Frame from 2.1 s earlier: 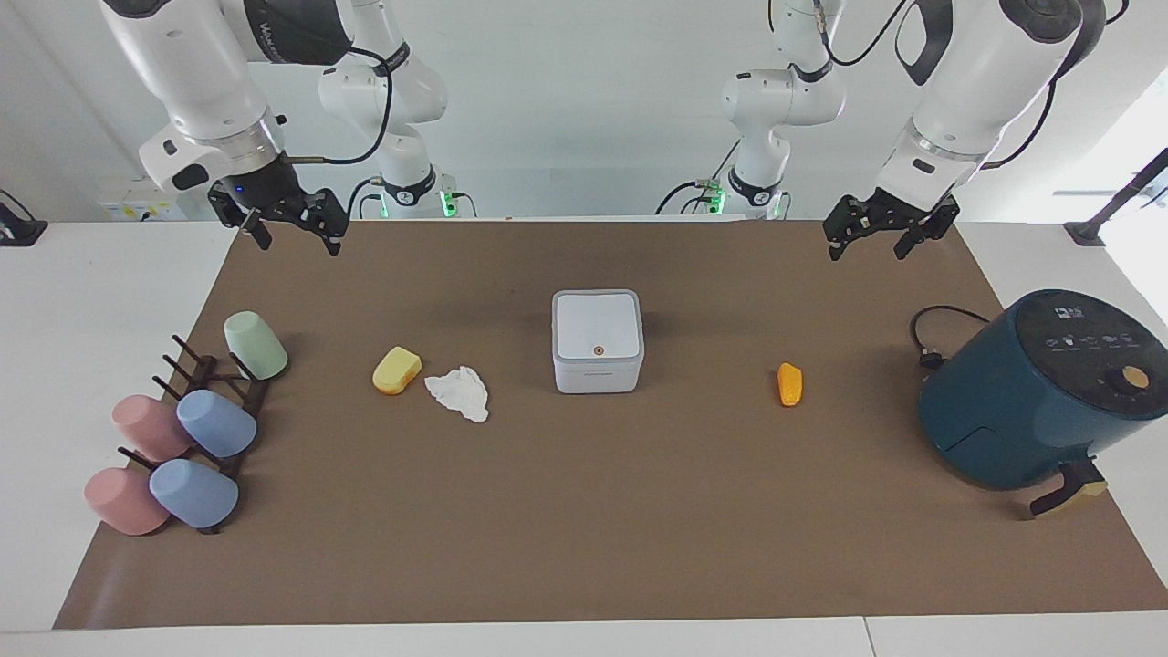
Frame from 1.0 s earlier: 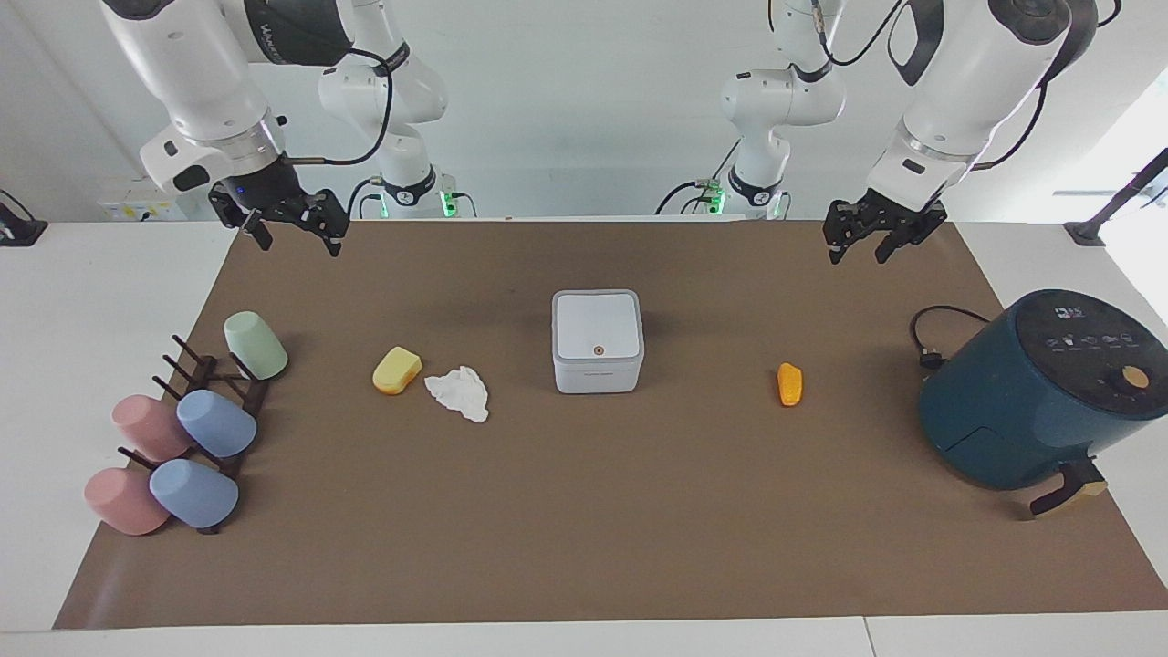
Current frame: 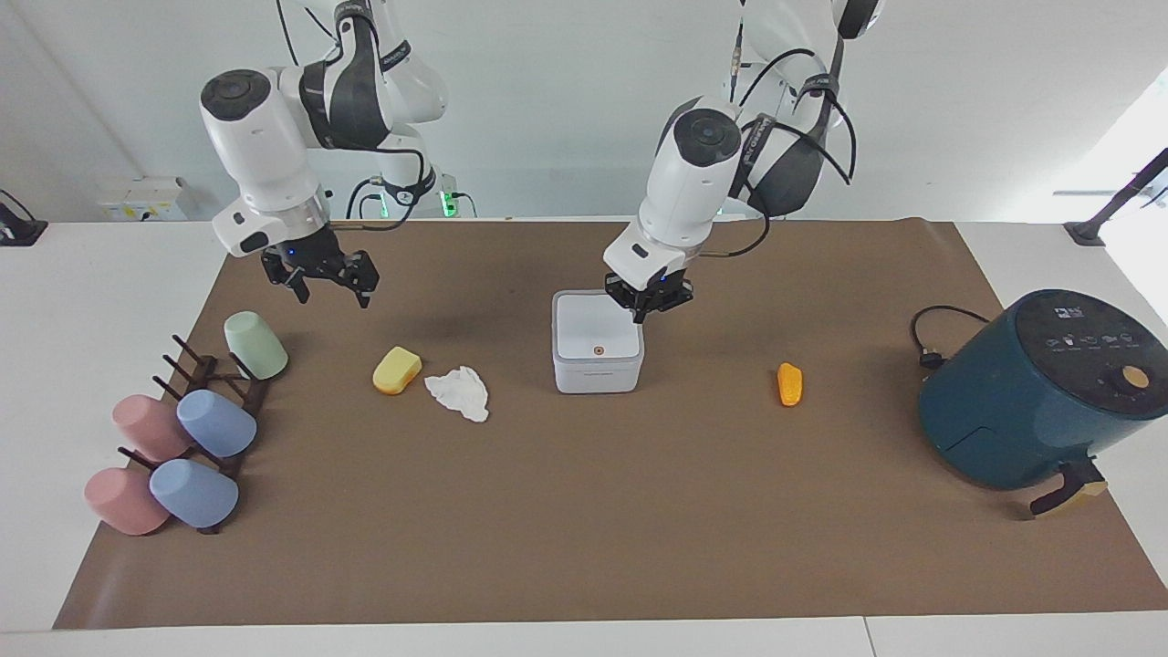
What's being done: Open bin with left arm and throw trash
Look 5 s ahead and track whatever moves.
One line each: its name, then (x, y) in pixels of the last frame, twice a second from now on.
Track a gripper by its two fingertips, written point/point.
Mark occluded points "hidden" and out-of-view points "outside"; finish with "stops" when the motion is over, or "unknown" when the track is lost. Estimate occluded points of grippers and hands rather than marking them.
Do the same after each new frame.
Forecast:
white bin lid: (597, 325) (597, 325) (597, 325) (597, 325) (597, 325) (597, 325) (597, 325) (597, 325) (597, 324) (597, 323) (597, 285)
yellow fruit piece: (396, 370) (396, 370) (400, 373) (398, 373) (382, 343) (395, 310) (419, 301) (427, 301) stops
robot's left gripper: (634, 323)/(635, 323) (610, 341)/(610, 341) (600, 354)/(601, 354) (601, 356)/(601, 356) (600, 358)/(600, 358) (600, 358)/(601, 358) (600, 358)/(600, 358) (599, 358)/(600, 358) (603, 353)/(604, 353) (612, 345)/(613, 345) (666, 291)/(667, 291)
robot's right gripper: (308, 301)/(364, 306) (337, 369)/(387, 373) (374, 376)/(419, 378) (397, 379)/(404, 379) (381, 353)/(385, 353) (389, 306)/(393, 306) (423, 302)/(427, 302) stops

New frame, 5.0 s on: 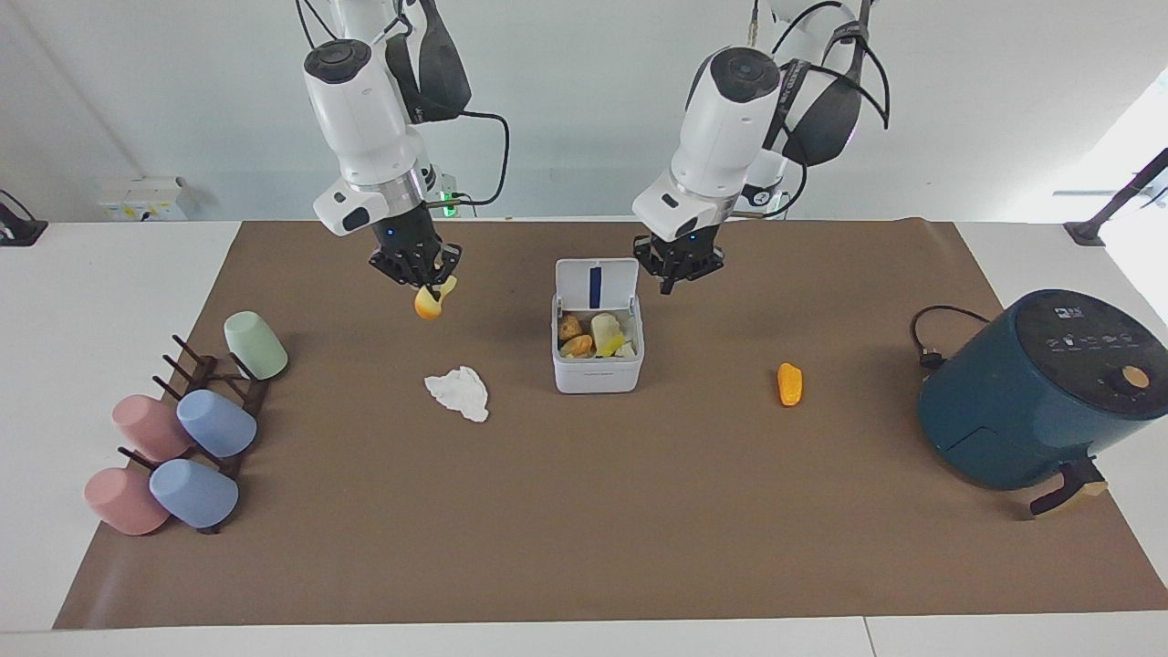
yellow fruit piece: (433, 301) (506, 309) (574, 314) (584, 313) (574, 308) (575, 312) (593, 337) stops
robot's left gripper: (664, 293)/(664, 293) (756, 248)/(757, 248) (836, 239)/(852, 243) (832, 229)/(892, 240) (838, 230)/(899, 238) (847, 229)/(908, 234) (852, 230)/(913, 232) (840, 275)/(899, 277) (810, 370)/(862, 380) (781, 382)/(829, 393) (778, 385)/(822, 395)
robot's right gripper: (431, 301)/(434, 301) (501, 306)/(505, 306) (579, 320)/(583, 320) (588, 316)/(602, 315) (566, 309)/(617, 308) (569, 307)/(620, 304) (570, 306)/(621, 303) (530, 324)/(584, 320) (443, 369)/(495, 364) (450, 398)/(494, 388) (464, 399)/(478, 395)

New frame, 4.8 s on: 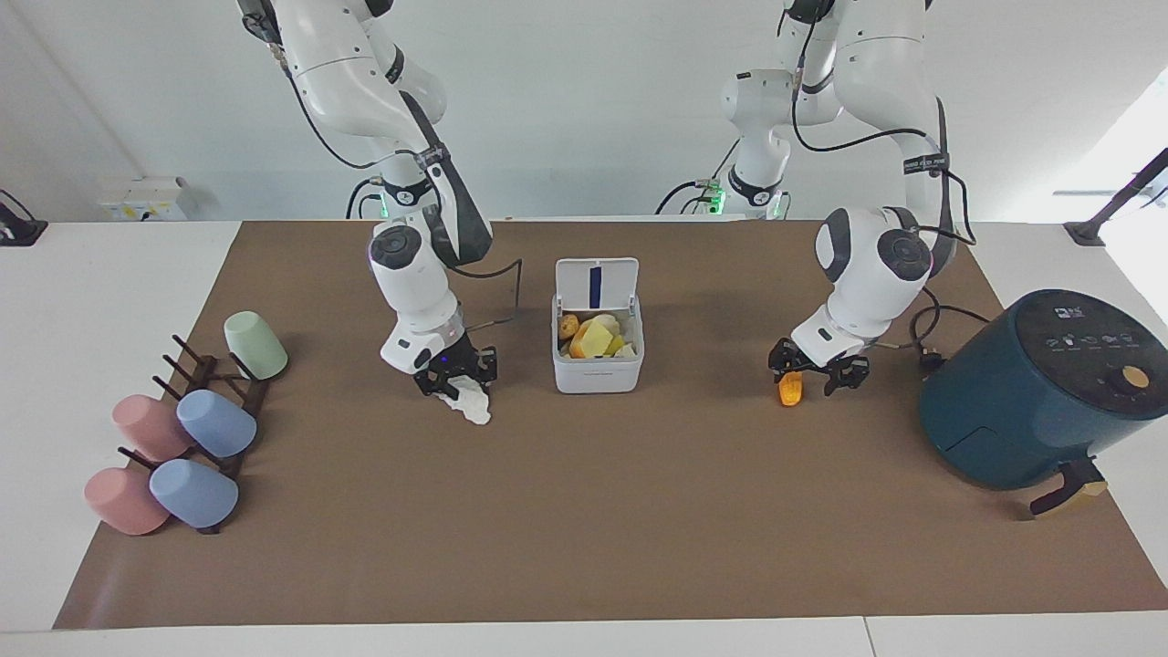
crumpled white tissue: (465, 396) (499, 367) (548, 339) (585, 325) (602, 327) stops
orange fruit piece: (788, 385) (796, 388) (807, 378) (797, 361) (772, 353) (703, 343) (643, 336) (612, 334) stops
robot's left gripper: (779, 383)/(826, 394) (786, 390)/(809, 395) (795, 385)/(814, 390) (792, 356)/(812, 360) (753, 350)/(773, 353) (708, 343)/(728, 345) (601, 325)/(621, 328) (591, 329)/(627, 333) (595, 325)/(647, 331) (749, 310)/(805, 311) (837, 270)/(896, 275)
robot's right gripper: (455, 401)/(486, 394) (482, 377)/(485, 377) (568, 327)/(571, 327) (592, 319)/(595, 319) (584, 308)/(625, 308) (512, 320)/(566, 324) (426, 316)/(484, 320) (418, 308)/(478, 309) (354, 297)/(418, 300) (303, 253)/(366, 259) (297, 248)/(360, 253)

